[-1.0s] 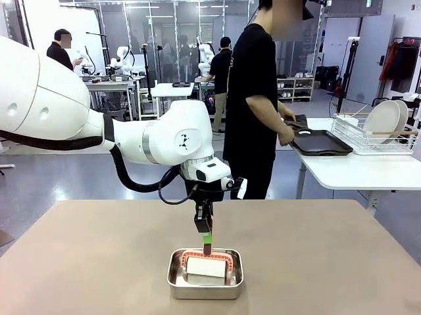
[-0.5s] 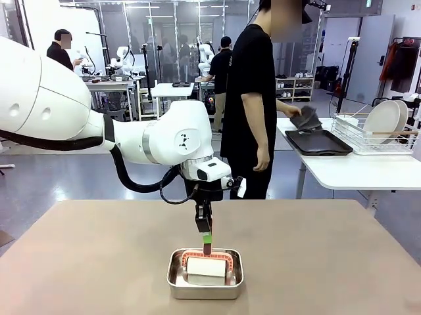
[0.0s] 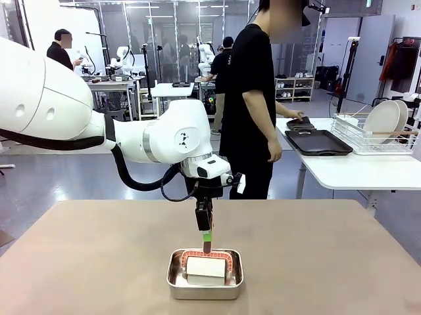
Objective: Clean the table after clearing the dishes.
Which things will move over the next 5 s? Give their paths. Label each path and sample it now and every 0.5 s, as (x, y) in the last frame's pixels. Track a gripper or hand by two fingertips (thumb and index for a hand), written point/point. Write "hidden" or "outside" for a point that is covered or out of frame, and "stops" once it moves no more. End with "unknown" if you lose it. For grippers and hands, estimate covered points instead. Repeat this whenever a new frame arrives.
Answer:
human hand on the left: (280, 156)/(274, 162) (267, 160)/(261, 167) (253, 164)/(249, 171) (234, 170)/(230, 177) (189, 182)/(187, 190) (199, 183)/(197, 190) (196, 193)/(193, 199) (165, 196)/(162, 202) (168, 197)/(164, 203) (171, 198)/(168, 203) (174, 197)/(170, 203)
human hand on the right: (297, 118)/(303, 121) (286, 131)/(291, 135) (275, 144)/(278, 148) (264, 158)/(265, 163) (252, 177)/(253, 183) (253, 190)/(253, 196) (259, 196)/(262, 201) (230, 197)/(232, 203) (238, 197)/(240, 203) (240, 198)/(243, 203) (243, 197)/(247, 203)
robot's left gripper: (209, 239)/(211, 224) (207, 232)/(210, 216) (205, 229)/(209, 213) (205, 229)/(209, 213) (205, 229)/(209, 213) (194, 199)/(194, 189) (140, 161)/(138, 170) (47, 156)/(47, 177) outside outside outside

